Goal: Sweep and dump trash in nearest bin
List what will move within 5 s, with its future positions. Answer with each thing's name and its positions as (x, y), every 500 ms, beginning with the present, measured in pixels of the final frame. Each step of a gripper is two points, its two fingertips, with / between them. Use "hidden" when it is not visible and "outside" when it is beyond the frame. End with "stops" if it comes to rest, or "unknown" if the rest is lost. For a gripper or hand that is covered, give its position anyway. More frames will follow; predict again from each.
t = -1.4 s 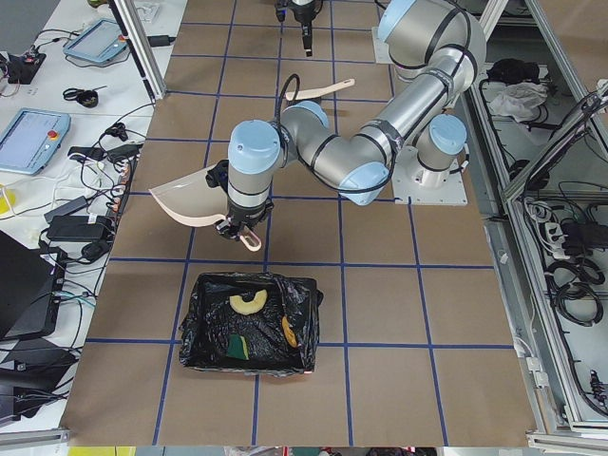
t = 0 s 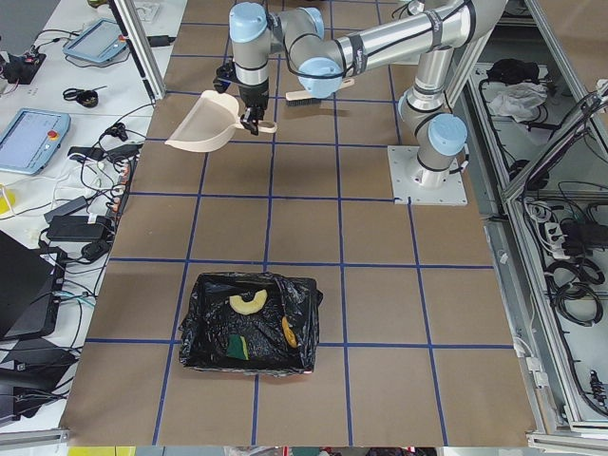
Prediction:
beige dustpan: (210, 123) (219, 102) (228, 81) (230, 73) (227, 79) (226, 83) (231, 86) (235, 89) stops
robot's left gripper: (255, 136)/(259, 129) (259, 101)/(262, 94) (269, 82)/(271, 75) (268, 71)/(269, 64) (262, 77)/(263, 70) (261, 85)/(262, 79) (264, 89)/(264, 83) (268, 87)/(269, 81) (270, 87)/(271, 82) (270, 89)/(272, 81) (268, 88)/(272, 72)

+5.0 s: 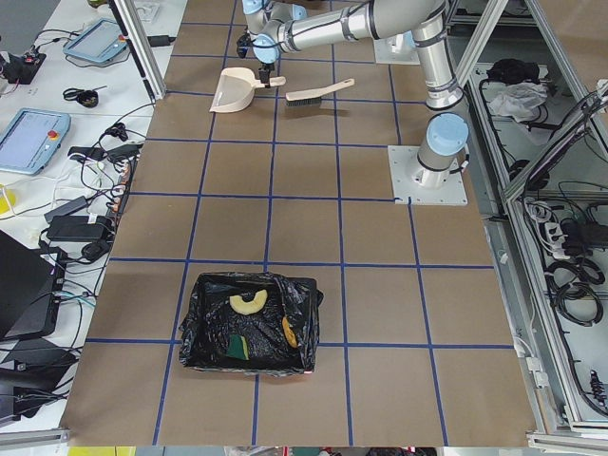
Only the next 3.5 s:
robot's left gripper: (269, 88)/(272, 72) (262, 85)/(266, 70) (265, 81)/(269, 65) (273, 72)/(276, 57) (279, 70)/(283, 54) (282, 72)/(289, 54) stops

